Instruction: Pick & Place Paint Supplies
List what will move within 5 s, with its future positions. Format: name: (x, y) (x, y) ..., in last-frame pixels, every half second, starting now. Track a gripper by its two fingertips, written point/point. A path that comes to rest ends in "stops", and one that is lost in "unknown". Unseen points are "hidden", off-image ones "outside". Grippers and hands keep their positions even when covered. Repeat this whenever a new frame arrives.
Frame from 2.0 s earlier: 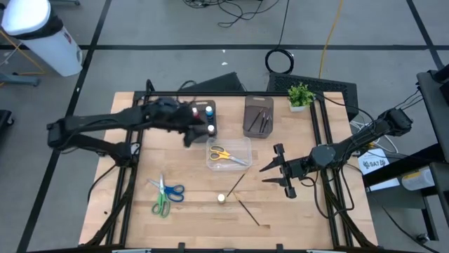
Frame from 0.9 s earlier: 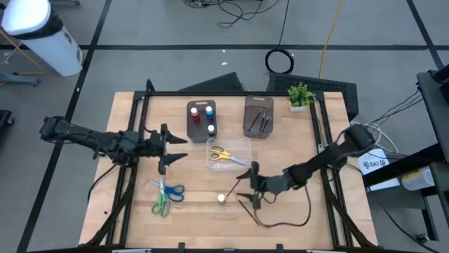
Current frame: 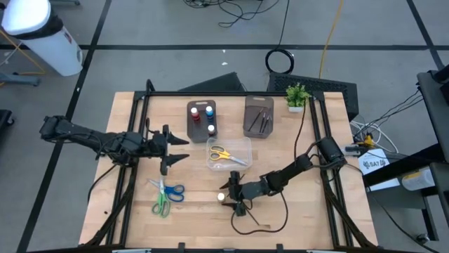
yellow paint bottle with white cap: (221, 198) (221, 197) (221, 197) (222, 195) (223, 194) (222, 194) hidden (202, 169) (195, 135) (196, 125) (196, 127)
robot's left gripper: (190, 143)/(190, 155) (190, 143)/(190, 155) (197, 152)/(197, 163) (215, 178)/(215, 189) (222, 187)/(221, 199) (223, 188)/(222, 198) (221, 188)/(221, 195) (206, 171)/(206, 177) (195, 127)/(197, 133) (194, 121)/(196, 125) (194, 125)/(197, 129)
robot's right gripper: (220, 203)/(219, 189) (219, 201)/(218, 192) (218, 200)/(217, 194) (219, 199)/(219, 193) (220, 199)/(219, 193) (220, 198)/(219, 193) (219, 199)/(218, 192) (222, 198)/(221, 186) (231, 195)/(230, 183) stops

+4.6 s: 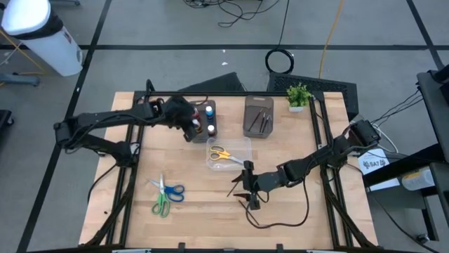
green scissors: (161, 200) (161, 200) (161, 200) (161, 200) (161, 200) (160, 200) (159, 199) (160, 199) (151, 195) (171, 183) (202, 166)
robot's left gripper: (195, 122)/(197, 126) (195, 125)/(197, 129) (194, 125)/(198, 131) (190, 120)/(199, 132) (174, 140)/(181, 155) (149, 167)/(161, 175) (155, 174)/(167, 181) (158, 176)/(164, 179) (164, 177)/(164, 178) (194, 168)/(194, 168) (215, 158)/(215, 158)
robot's right gripper: (232, 194)/(231, 183) (232, 193)/(231, 182) (232, 193)/(231, 182) (232, 193)/(231, 182) (232, 193)/(232, 182) (232, 194)/(231, 183) (231, 194)/(230, 183) (231, 194)/(230, 183) (231, 194)/(230, 183) (230, 194)/(230, 183) (220, 177)/(220, 166)

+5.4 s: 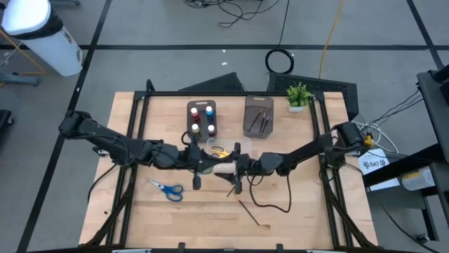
green scissors: (210, 167) (211, 169) (216, 169) (231, 161) (235, 150) (239, 138) (237, 150) (239, 155) (243, 154) (238, 154) (238, 153)
clear plastic container: (229, 154) (229, 154) (229, 153) (229, 148) (229, 145) (228, 141) (231, 147) (234, 154) stops
yellow scissors: (225, 155) (225, 155) (225, 155) (225, 151) (225, 149) (224, 146) (227, 150) (229, 155) stops
robot's right gripper: (214, 172)/(214, 161) (207, 173)/(207, 163) (207, 172)/(207, 170) (230, 152)/(230, 152) (230, 145)/(230, 144) (233, 136)/(233, 136) (232, 148)/(232, 147) (235, 156)/(235, 155) (241, 158)/(241, 156) (236, 159)/(236, 152) (233, 161)/(234, 154)

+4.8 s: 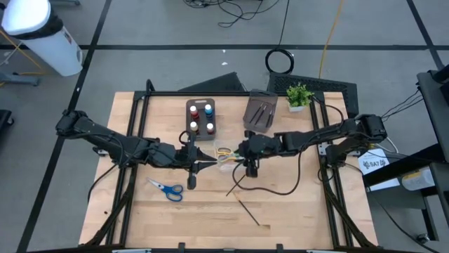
blue scissors: (168, 190) (168, 190) hidden hidden hidden hidden hidden (210, 207) stops
robot's left gripper: (217, 160)/(217, 163) (191, 181)/(191, 183) (178, 187)/(178, 193) (176, 187)/(176, 197) (177, 189)/(177, 191) (188, 189)/(188, 191) (214, 195)/(214, 197) (213, 211)/(212, 213) (214, 210)/(213, 212) (211, 214)/(210, 216) (211, 215)/(209, 217)
robot's right gripper: (233, 159)/(233, 152) (235, 171)/(234, 164) (233, 175)/(233, 168) (233, 175)/(233, 169) (233, 175)/(233, 169) (233, 175)/(232, 169) (230, 175)/(230, 168) (226, 192)/(223, 184) (213, 207)/(206, 192) (215, 213)/(207, 200) (211, 206)/(206, 195)

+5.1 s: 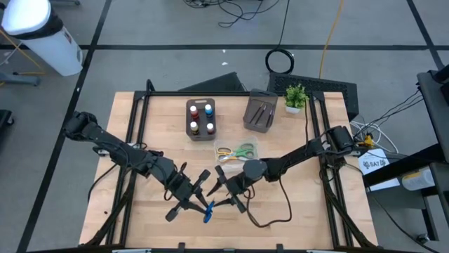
blue scissors: (209, 209) (209, 210) (217, 192) (225, 166) (234, 148) (229, 153) (229, 150) stops
robot's left gripper: (211, 214)/(210, 216) (212, 213)/(211, 215) (216, 183)/(212, 197) (199, 161)/(200, 177) (207, 158)/(209, 172) (208, 155)/(210, 169) (218, 179)/(218, 193) (228, 185)/(228, 197) (235, 191)/(232, 203) stops
robot's right gripper: (211, 206)/(206, 196) (211, 206)/(211, 206) (212, 200)/(212, 200) (230, 158)/(230, 158) (245, 151)/(245, 151) (246, 155)/(246, 153) (243, 163)/(243, 159) (238, 194)/(238, 191) (237, 191)/(237, 188) stops

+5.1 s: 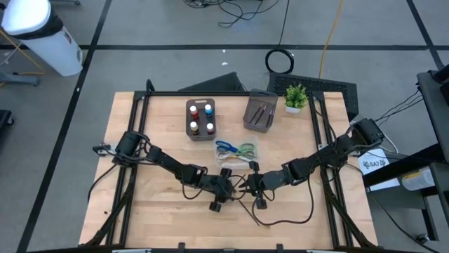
thin black paintbrush: (247, 210) (247, 210) (237, 202) (224, 185) hidden (172, 182) (171, 183) (168, 185) (166, 187) hidden hidden
robot's left gripper: (233, 194)/(231, 200) (229, 197)/(229, 197) (229, 199)/(229, 199) (227, 183)/(227, 183) (217, 175)/(217, 176) (192, 185)/(190, 193) (177, 191)/(172, 201) (173, 197)/(168, 206) (171, 198)/(167, 203) (182, 194)/(180, 198) (185, 190)/(184, 195)
robot's right gripper: (238, 191)/(238, 188) (238, 191)/(238, 188) (239, 188)/(238, 185) (238, 179)/(238, 175) (233, 187)/(231, 173) stops

